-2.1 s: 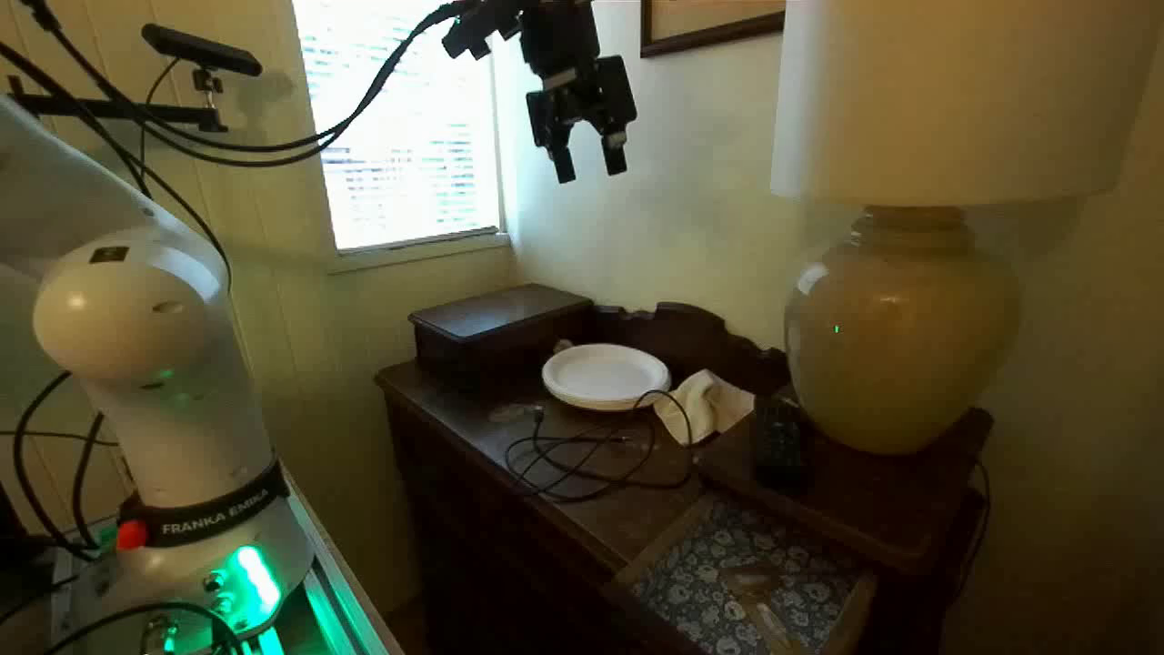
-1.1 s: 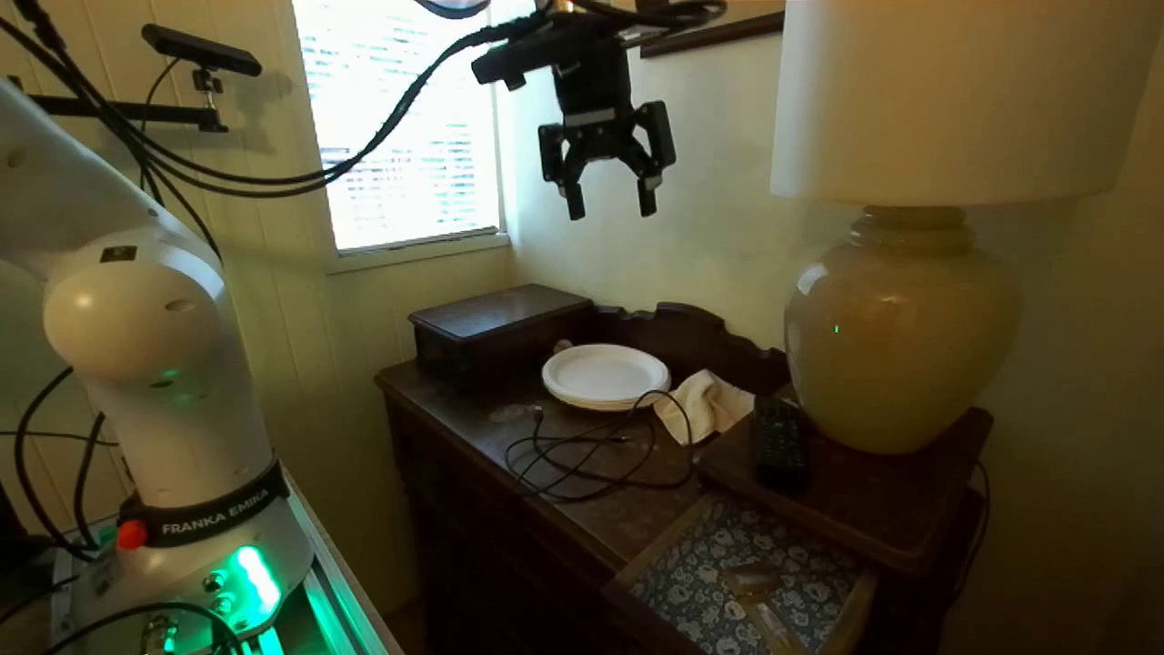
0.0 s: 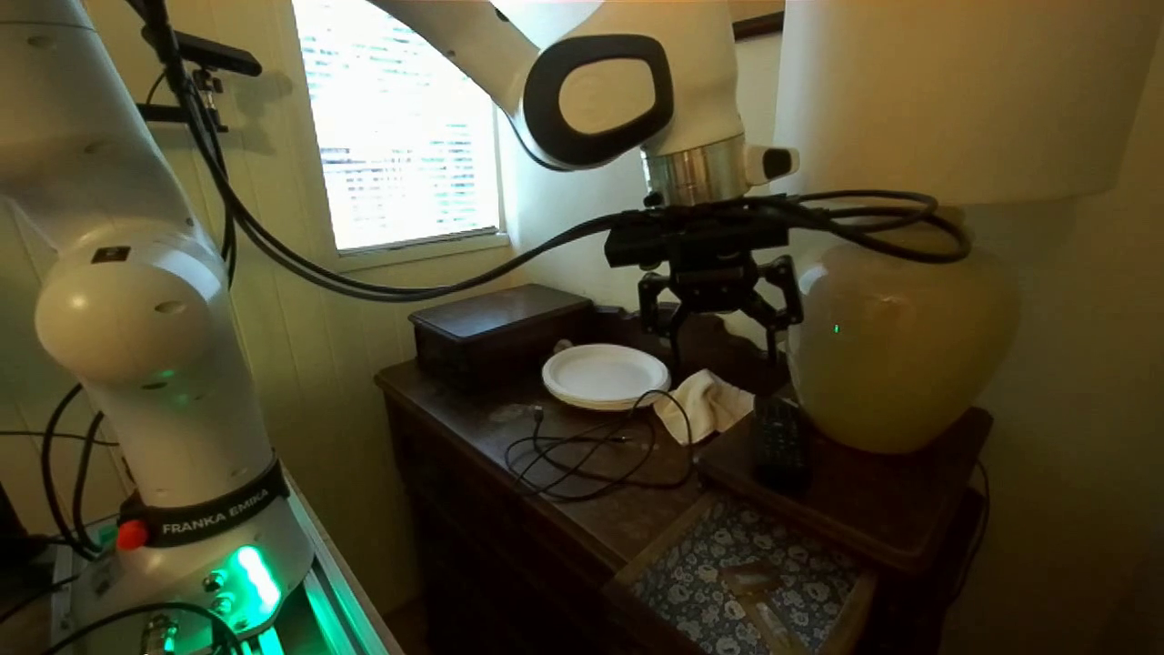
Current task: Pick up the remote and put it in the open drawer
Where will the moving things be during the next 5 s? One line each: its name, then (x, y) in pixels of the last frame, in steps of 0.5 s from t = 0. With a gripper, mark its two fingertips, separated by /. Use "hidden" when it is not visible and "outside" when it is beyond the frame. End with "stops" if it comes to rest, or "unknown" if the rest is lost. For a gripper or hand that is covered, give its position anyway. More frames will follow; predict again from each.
gripper: (772, 363)/(686, 366) (767, 370)/(684, 367) (794, 395)/(708, 389) (823, 425)/(735, 420) (832, 447)/(748, 440) (827, 447)/(749, 439) (819, 440)/(750, 430) (819, 442)/(750, 429) (819, 445)/(744, 429) stops

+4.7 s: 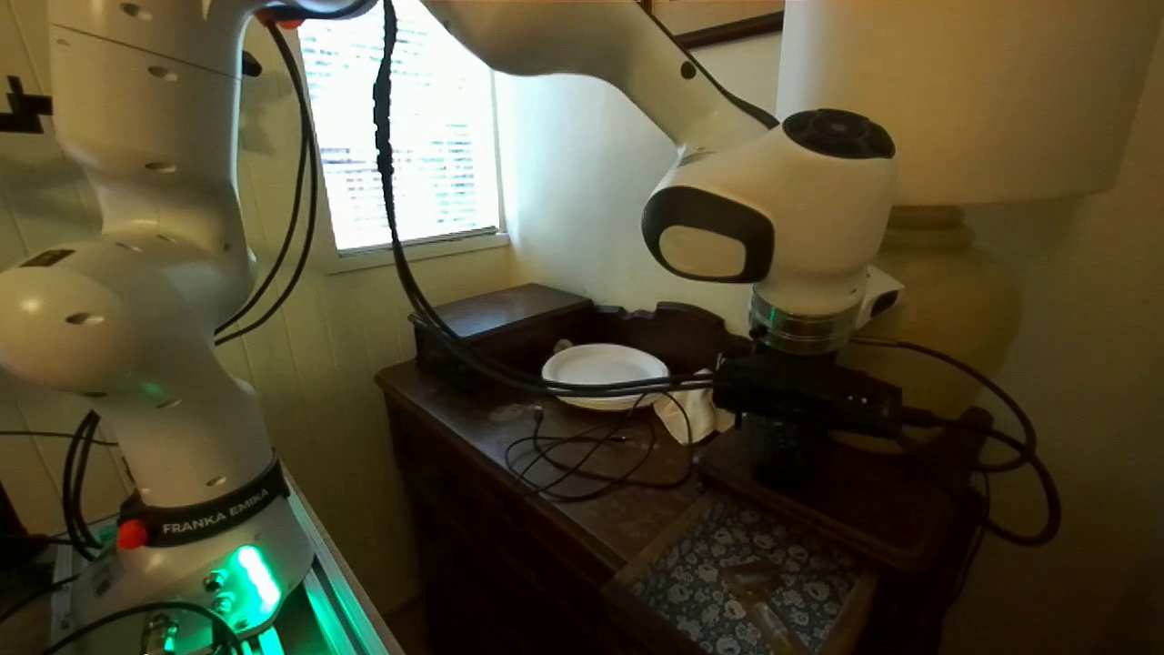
black remote control: (780, 442) (774, 442) (767, 442) (749, 446) (691, 476) (654, 516) (638, 553) (670, 581) (737, 569) (740, 565) (743, 561)
gripper: (814, 441)/(740, 427) (810, 444)/(735, 430) (796, 451)/(747, 441) (777, 463)/(727, 449) (722, 487)/(675, 463) (682, 539)/(639, 504) (658, 584)/(621, 538) (691, 629)/(649, 576) (780, 604)/(721, 563) (765, 595)/(711, 559) (775, 593)/(722, 558)

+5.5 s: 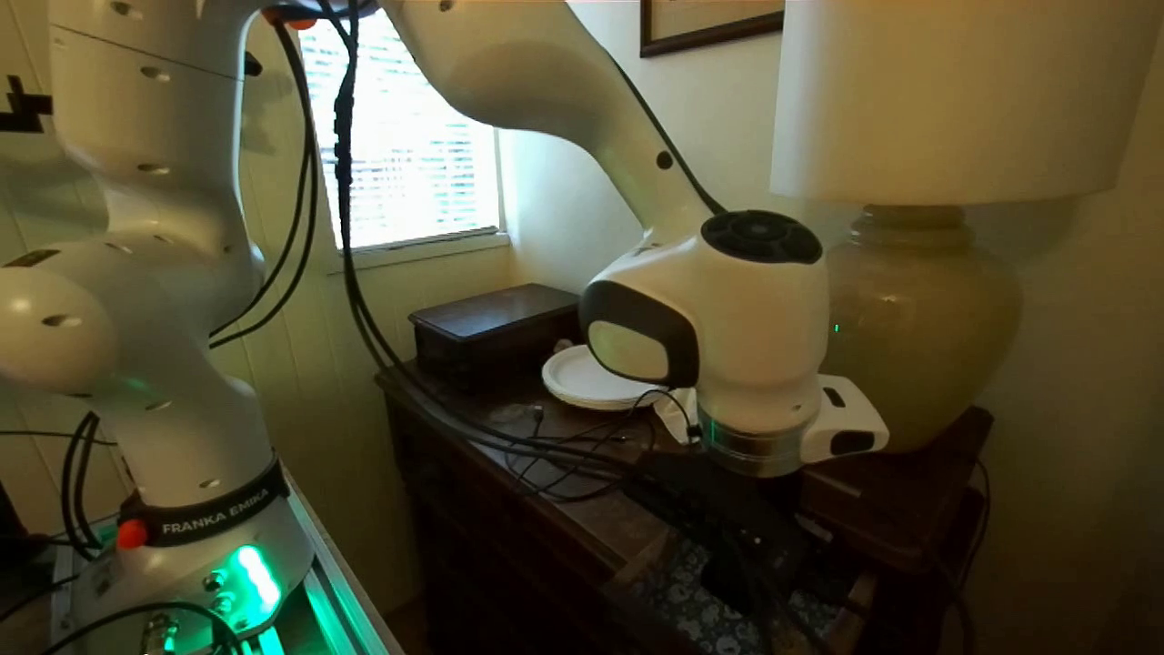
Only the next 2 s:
black remote control: (746, 557) (731, 561) (717, 566) stops
gripper: (777, 585)/(726, 552) (804, 574)/(721, 528) (776, 571)/(691, 518) (725, 537)/(644, 480) (709, 526)/(631, 468)

